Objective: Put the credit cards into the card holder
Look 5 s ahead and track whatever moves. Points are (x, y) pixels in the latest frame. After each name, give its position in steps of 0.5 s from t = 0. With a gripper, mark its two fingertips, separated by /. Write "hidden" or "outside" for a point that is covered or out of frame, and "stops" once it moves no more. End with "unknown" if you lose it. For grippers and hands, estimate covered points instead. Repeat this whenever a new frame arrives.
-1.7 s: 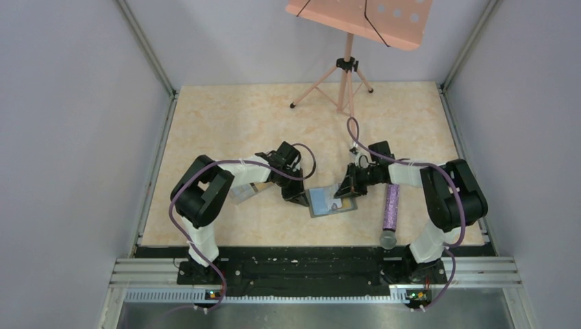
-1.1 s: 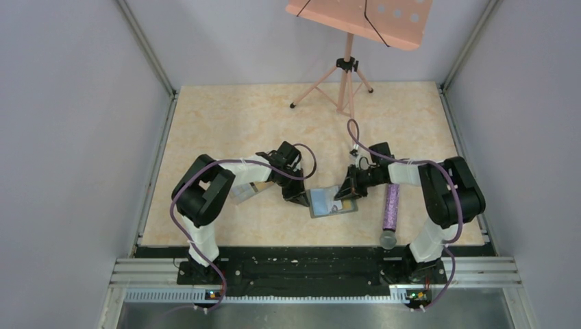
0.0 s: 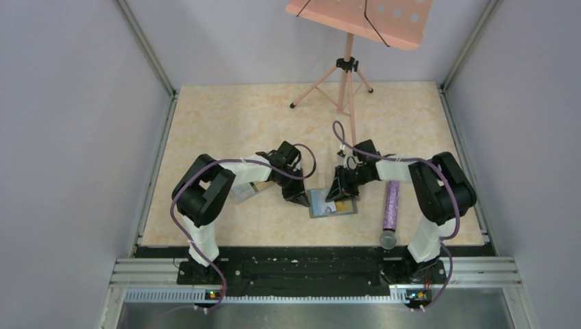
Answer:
robot's left gripper: (309, 205)/(309, 205) (310, 204)/(310, 204) (313, 205)/(313, 205) (316, 205)/(316, 205) (307, 191)/(313, 190) (303, 178)/(314, 177) (311, 198)/(318, 197) (318, 198)/(321, 197) (311, 201)/(317, 200) (315, 201)/(315, 201) (316, 199)/(320, 198)

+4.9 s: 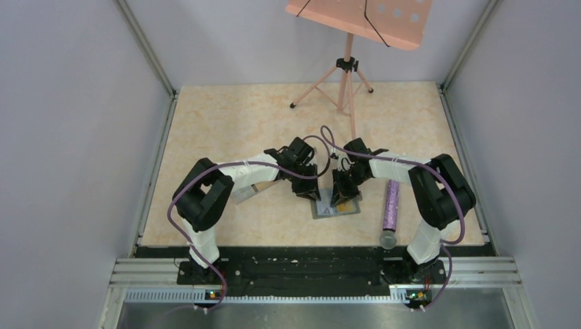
grey card holder: (335, 203) (334, 203) (333, 203) (333, 203) (333, 204) (333, 204) (327, 203) (317, 200) stops
silver credit card: (326, 203) (324, 203) (323, 203) (323, 203) (324, 202) (324, 202) (320, 200) (311, 197) (309, 198) stops
robot's left gripper: (316, 199)/(320, 199) (312, 197)/(319, 197) (311, 202)/(316, 202) (313, 201)/(316, 201) (316, 199)/(316, 199) (317, 198)/(319, 198) (314, 197)/(314, 197) (308, 191)/(311, 192) (308, 191)/(315, 192) (294, 196)/(306, 198) (302, 195)/(307, 196)
robot's right gripper: (332, 205)/(332, 205) (330, 205)/(330, 205) (330, 205)/(330, 205) (330, 205)/(330, 205) (330, 206)/(330, 206) (328, 205)/(328, 205) (327, 192)/(330, 192) (333, 194)/(335, 194) (338, 198)/(338, 198) (340, 202)/(340, 202) (340, 202)/(340, 202)

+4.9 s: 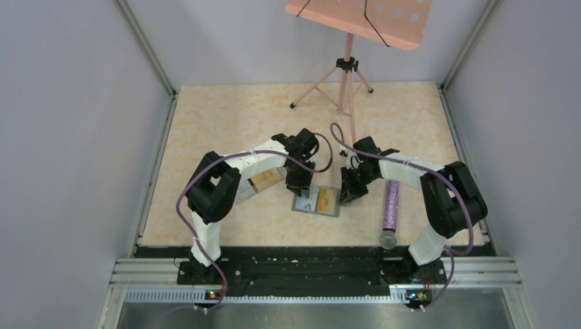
robot's left gripper: (301, 195)/(307, 196) (300, 196)/(310, 197) (299, 198)/(310, 199) (297, 197)/(308, 198) (304, 198)/(308, 198) (309, 190)/(317, 190) (298, 186)/(304, 185) (303, 187)/(309, 186) stops
robot's right gripper: (340, 202)/(340, 202) (340, 202)/(340, 202) (340, 202)/(340, 202) (340, 202)/(340, 202) (340, 204)/(340, 204) (340, 204)/(340, 204) (326, 197)/(326, 197) (321, 200)/(321, 200) stops

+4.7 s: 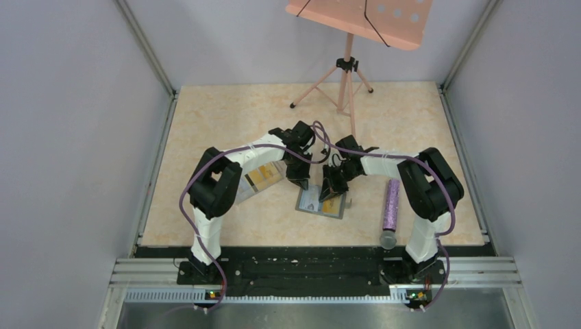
grey card holder: (320, 201) (320, 201) (321, 202) (322, 203) (322, 204) (323, 207) (319, 208) (310, 202) (305, 199) stops
silver credit card: (310, 198) (310, 198) (311, 199) (312, 199) (314, 200) (314, 204) (310, 206) (301, 200) (296, 197) stops
robot's left gripper: (306, 188)/(307, 188) (304, 187)/(311, 187) (306, 188)/(309, 189) (311, 188)/(314, 188) (318, 187)/(322, 187) (313, 191)/(313, 191) (306, 193)/(306, 193) (304, 186)/(304, 186) (309, 192)/(310, 192) (307, 192)/(318, 192) (273, 194)/(285, 192)
robot's right gripper: (320, 200)/(320, 200) (320, 200)/(320, 200) (320, 201)/(320, 201) (321, 202)/(321, 202) (321, 203)/(321, 203) (321, 200)/(321, 200) (322, 182)/(322, 182) (339, 197)/(339, 197) (337, 203)/(337, 203) (336, 203)/(336, 203) (324, 192)/(324, 192)

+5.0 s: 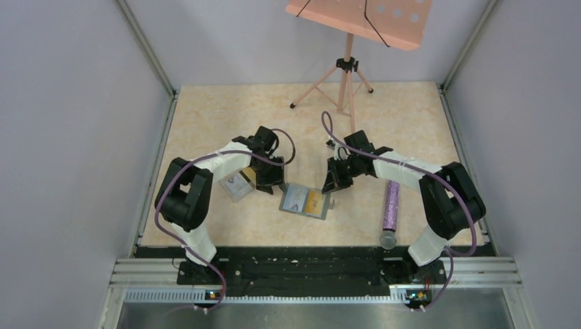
robot's left gripper: (273, 193)/(285, 191) (278, 186)/(290, 184) (287, 194)/(299, 191) (289, 191)/(300, 190) (289, 192)/(299, 191) (289, 193)/(298, 192) (292, 195)/(298, 194) (298, 191)/(304, 190) (290, 195)/(297, 194) (292, 196)/(297, 195) (295, 194)/(300, 193)
robot's right gripper: (323, 192)/(323, 192) (307, 195)/(307, 195) stops

